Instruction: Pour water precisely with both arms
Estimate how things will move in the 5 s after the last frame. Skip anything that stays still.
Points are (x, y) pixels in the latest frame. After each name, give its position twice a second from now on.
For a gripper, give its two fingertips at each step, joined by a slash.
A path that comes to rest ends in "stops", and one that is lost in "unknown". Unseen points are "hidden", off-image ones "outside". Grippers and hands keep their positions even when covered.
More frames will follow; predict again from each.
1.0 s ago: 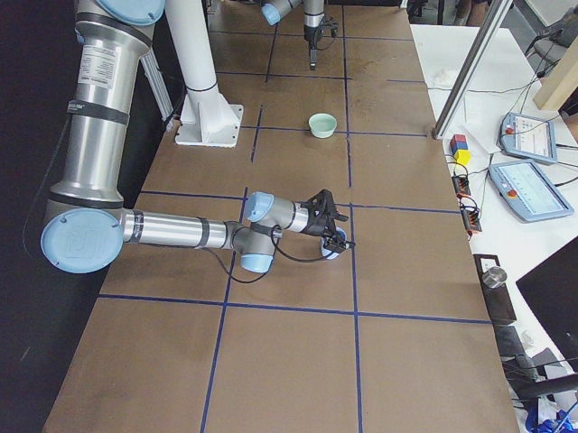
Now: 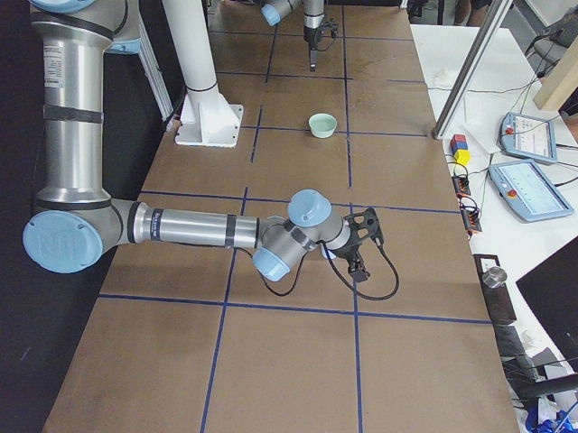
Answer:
pale green bowl: (322, 125) (322, 125) (322, 125) (322, 125) (323, 124) (324, 123) (324, 122) (327, 103) (331, 83) (328, 70) (323, 57)
robot's left gripper: (314, 65)/(314, 74) (317, 74)/(318, 84) (321, 95)/(324, 104) (320, 104)/(324, 114) (318, 113)/(322, 121) (319, 119)/(319, 120) (321, 118)/(321, 118) (327, 100)/(327, 100) (331, 71)/(331, 71) (326, 43)/(326, 43) (320, 41)/(320, 41)
robot's right gripper: (351, 264)/(358, 294) (335, 280)/(343, 312) (326, 285)/(333, 318) (324, 286)/(331, 319) stops

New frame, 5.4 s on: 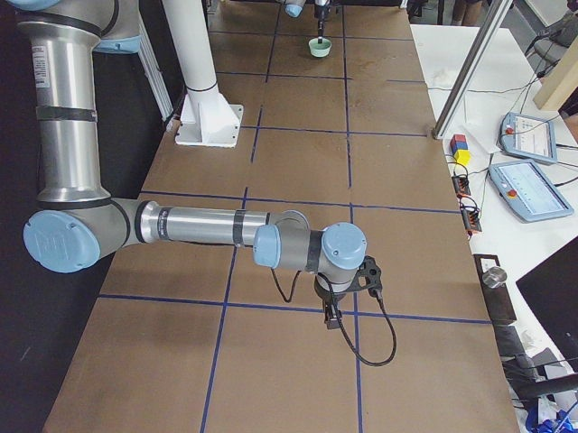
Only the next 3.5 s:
robot's left gripper: (321, 44)/(321, 44) (323, 46)/(322, 46) (324, 46)/(323, 47) (326, 38)/(325, 43) (333, 21)/(329, 27) outside/(328, 7) outside/(326, 4) outside/(325, 1)

